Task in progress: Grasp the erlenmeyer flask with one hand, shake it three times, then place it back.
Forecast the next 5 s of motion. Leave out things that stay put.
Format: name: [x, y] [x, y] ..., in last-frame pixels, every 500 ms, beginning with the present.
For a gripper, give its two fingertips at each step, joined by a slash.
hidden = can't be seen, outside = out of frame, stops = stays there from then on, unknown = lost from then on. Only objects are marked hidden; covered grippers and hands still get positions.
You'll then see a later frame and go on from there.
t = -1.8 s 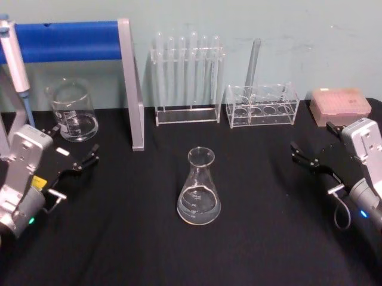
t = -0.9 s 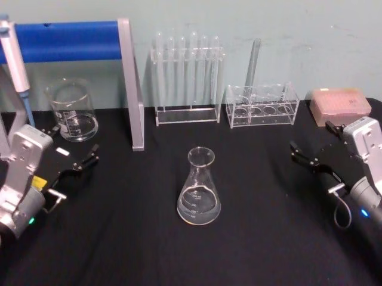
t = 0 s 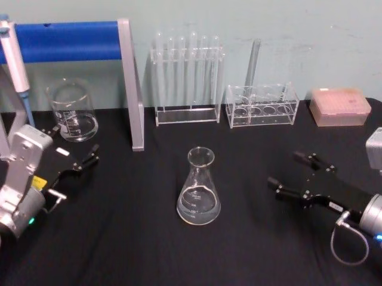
glass erlenmeyer flask: [199, 188] [199, 188] [199, 188] [199, 188] [199, 188] [199, 188] [199, 188] [199, 188] [199, 188] [204, 168] [198, 160]
robot's right gripper: [272, 182]/[298, 157] [232, 189]/[252, 160] [207, 188]/[225, 158] [194, 183]/[212, 153] [187, 182]/[205, 153] [188, 182]/[205, 153] [189, 179]/[204, 154] [192, 173]/[200, 160] [192, 173]/[200, 160] [197, 152]/[207, 139] [221, 111]/[235, 100]

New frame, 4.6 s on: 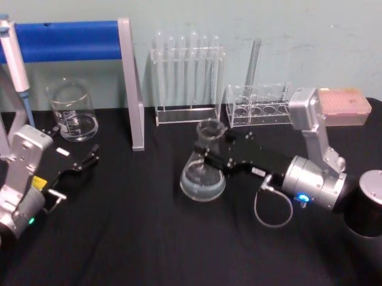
glass erlenmeyer flask: [205, 163] [196, 159] [188, 156] [180, 153] [251, 118] [276, 106] [225, 130] [191, 147] [234, 125] [245, 120] [212, 137]
robot's right gripper: [200, 144]/[210, 132] [230, 105]/[244, 95] [218, 107]/[232, 97] [173, 136]/[184, 121] [242, 95]/[257, 86] [291, 84]/[307, 76] [216, 110]/[229, 98] [171, 140]/[182, 124] [228, 103]/[242, 92] [292, 87]/[308, 79] [239, 102]/[253, 92]

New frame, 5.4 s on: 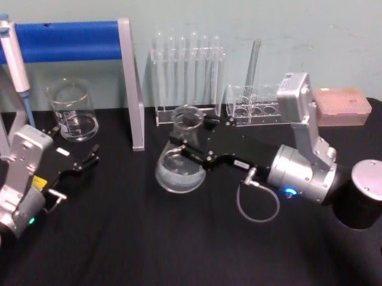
glass erlenmeyer flask: [182, 152] [228, 128] [260, 111] [233, 123] [193, 142] [187, 144] [188, 152] [190, 164] [190, 173] [190, 179] [190, 183]
robot's right gripper: [176, 135]/[186, 120] [201, 114]/[213, 102] [278, 87]/[293, 79] [248, 98]/[262, 88] [186, 126]/[197, 113] [178, 128]/[189, 114] [183, 135]/[193, 122] [184, 147]/[193, 134] [183, 157]/[192, 144] [182, 164]/[190, 151] [181, 168]/[189, 155]

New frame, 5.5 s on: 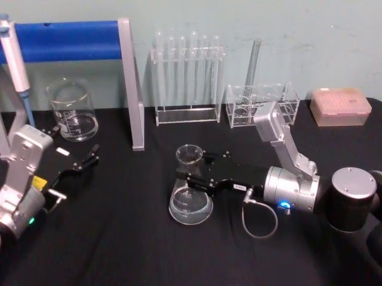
robot's right gripper: [181, 171]/[189, 158] [182, 171]/[190, 158] [181, 172]/[190, 158] [178, 179]/[194, 152] [178, 180]/[195, 151] [191, 190]/[209, 161] [230, 167]/[251, 141] [249, 103]/[282, 90] [247, 132]/[278, 122] stops

